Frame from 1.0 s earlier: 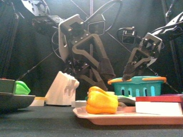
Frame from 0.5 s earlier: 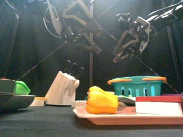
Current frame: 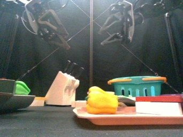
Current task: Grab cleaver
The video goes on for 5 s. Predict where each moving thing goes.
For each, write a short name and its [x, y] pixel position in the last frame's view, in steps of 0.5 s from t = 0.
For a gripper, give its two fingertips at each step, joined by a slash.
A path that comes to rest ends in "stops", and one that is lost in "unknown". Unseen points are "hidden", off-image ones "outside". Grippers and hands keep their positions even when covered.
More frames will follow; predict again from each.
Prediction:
robot's left gripper: [70, 46]/[68, 35] [49, 51]/[46, 43] [45, 58]/[41, 51] [44, 58]/[40, 52] [44, 59]/[40, 53] [43, 59]/[39, 53] stops
robot's right gripper: [101, 29]/[104, 43] [84, 27]/[88, 39] [68, 42]/[76, 50] [62, 50]/[71, 55] [64, 53]/[73, 57] [65, 57]/[74, 60] [64, 60]/[72, 62] [63, 60]/[71, 63] [64, 61]/[70, 63] stops

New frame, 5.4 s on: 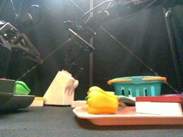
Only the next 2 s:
cleaver with black handle: [62, 80] [66, 71] [71, 64] [76, 57] [78, 53]
robot's right gripper: [66, 59]/[69, 60] [70, 50]/[73, 52] [77, 43]/[80, 45] [83, 34]/[85, 37] [90, 27]/[91, 30]

